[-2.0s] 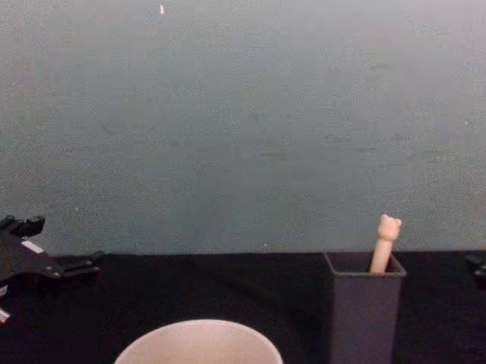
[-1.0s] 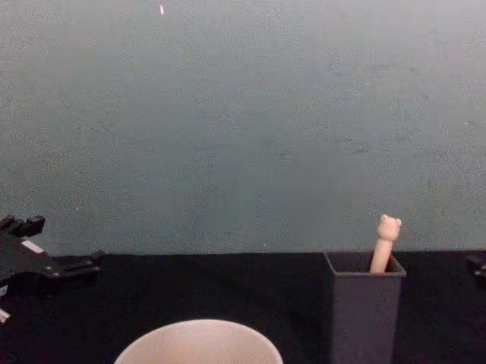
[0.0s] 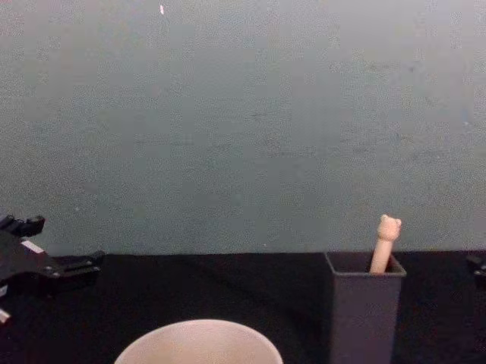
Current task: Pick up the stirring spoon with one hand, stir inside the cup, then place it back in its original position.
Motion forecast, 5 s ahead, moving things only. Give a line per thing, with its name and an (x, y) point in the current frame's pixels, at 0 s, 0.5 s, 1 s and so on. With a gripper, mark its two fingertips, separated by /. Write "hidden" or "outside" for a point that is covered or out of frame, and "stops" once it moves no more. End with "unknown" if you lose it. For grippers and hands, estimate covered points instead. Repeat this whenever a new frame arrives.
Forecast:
metal spoon with cream bear handle: (372, 291) (372, 291) (372, 291) (372, 291) (372, 291) (372, 291) (372, 291) (372, 291) (373, 291) (373, 288) (373, 273)
robot's right gripper: (474, 263)/outside (472, 266)/outside (475, 266)/outside (445, 260)/outside (392, 250)/(441, 242) (361, 237)/(408, 232) (347, 235)/(394, 230) (350, 235)/(392, 230) (361, 233)/(382, 231) (369, 233)/(379, 232) (364, 215)/(374, 214)

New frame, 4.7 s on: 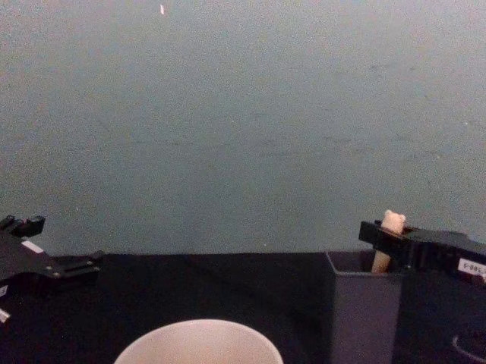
metal spoon with cream bear handle: (374, 287) (372, 264) (377, 234) (376, 194) (368, 163) (354, 149) (311, 180) (274, 212) (259, 250) (251, 287) (245, 306)
robot's right gripper: (368, 230)/(378, 229) (360, 206)/(370, 204) (360, 173)/(370, 171) (357, 126)/(367, 124) (352, 91)/(362, 90) (335, 72)/(345, 72) (290, 98)/(300, 98) (250, 128)/(261, 127) (235, 167)/(245, 165) (227, 211)/(237, 207) (219, 229)/(229, 224)

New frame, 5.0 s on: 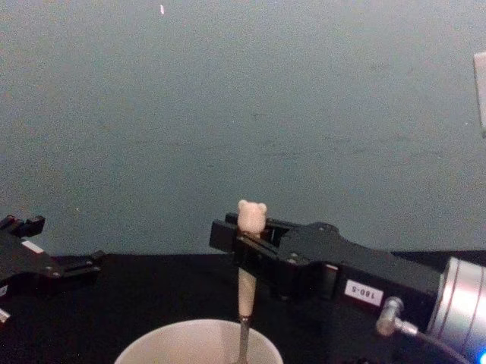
metal spoon with cream bear handle: (245, 306) (241, 322) (235, 328) (225, 335) (205, 337) (205, 327) (234, 323) (243, 331) (211, 342) (186, 336) (215, 316)
robot's right gripper: (219, 229)/(229, 224) (215, 245)/(225, 240) (207, 253)/(217, 247) (198, 258)/(208, 251) (173, 264)/(185, 257) (177, 254)/(189, 249) (211, 252)/(221, 247) (218, 260)/(228, 254) (183, 267)/(195, 260) (158, 264)/(170, 257) (184, 241)/(195, 236)

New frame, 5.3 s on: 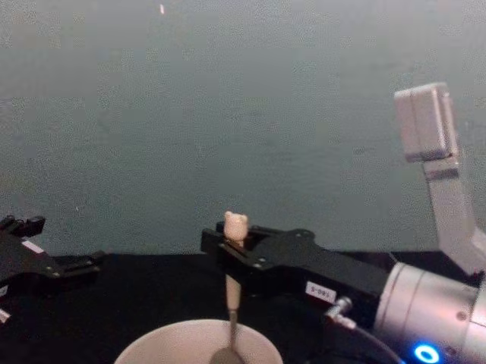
metal spoon with cream bear handle: (233, 303) (251, 314) (229, 328) (203, 330) (188, 327) (213, 313) (230, 316) (222, 318) (213, 316) (216, 300) (224, 277)
robot's right gripper: (209, 238)/(220, 232) (227, 244)/(237, 238) (201, 255)/(212, 248) (165, 264)/(177, 257) (159, 259)/(171, 252) (190, 246)/(201, 240) (209, 248)/(220, 242) (198, 254)/(210, 248) (185, 244)/(197, 239) (188, 232)/(200, 227) (194, 204)/(206, 199)

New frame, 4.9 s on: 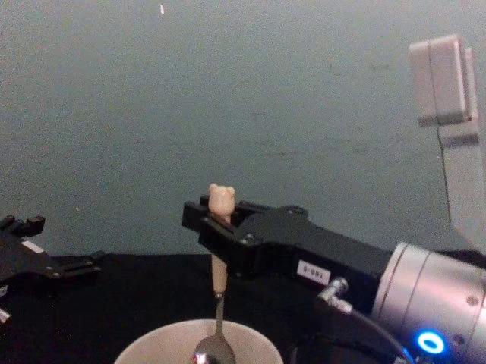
metal spoon with cream bear handle: (219, 287) (244, 237) (268, 187) (308, 161) (338, 154) (347, 167) (357, 179) (356, 193) (352, 214) (349, 235) (349, 252)
robot's right gripper: (192, 211)/(204, 205) (203, 166)/(215, 162) (238, 107)/(250, 104) (285, 88)/(296, 85) (324, 79)/(335, 77) (338, 95)/(348, 93) (336, 107)/(347, 105) (331, 125)/(342, 123) (326, 146)/(337, 144) (323, 170)/(333, 167) (326, 187)/(336, 184)

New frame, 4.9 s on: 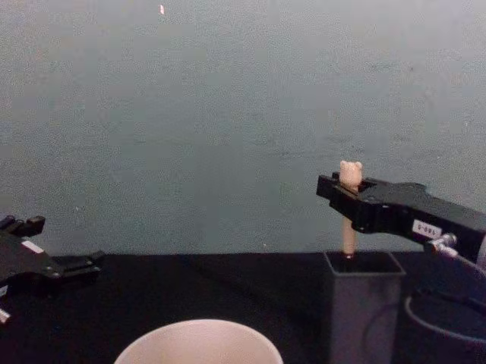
metal spoon with cream bear handle: (349, 249) (350, 263) (350, 266) (343, 284) (338, 288) stops
robot's right gripper: (325, 183)/(335, 181) (329, 200)/(339, 198) (329, 205)/(339, 203) (319, 205)/(344, 198) (307, 208)/(355, 196) (326, 170)/(377, 163) (410, 165)/(467, 164) (427, 237)/outside (425, 256)/(484, 249) stops

